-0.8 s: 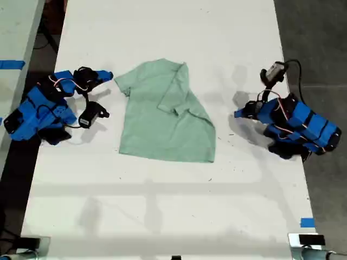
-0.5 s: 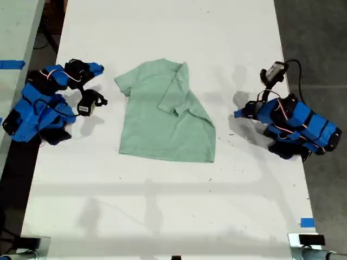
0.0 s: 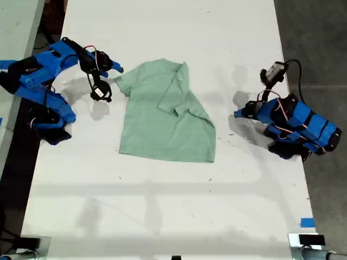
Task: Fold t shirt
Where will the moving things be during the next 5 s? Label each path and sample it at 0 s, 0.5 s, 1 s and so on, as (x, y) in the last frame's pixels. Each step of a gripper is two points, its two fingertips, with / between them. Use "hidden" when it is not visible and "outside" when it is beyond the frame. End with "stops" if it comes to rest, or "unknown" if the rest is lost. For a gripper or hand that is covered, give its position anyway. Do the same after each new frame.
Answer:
robot's left gripper: (115, 63)/(124, 60) (121, 73)/(129, 71) (122, 62)/(122, 62) (164, 71)/(165, 71) (164, 63)/(173, 61) (120, 48)/(120, 48) (111, 66)/(111, 66) stops

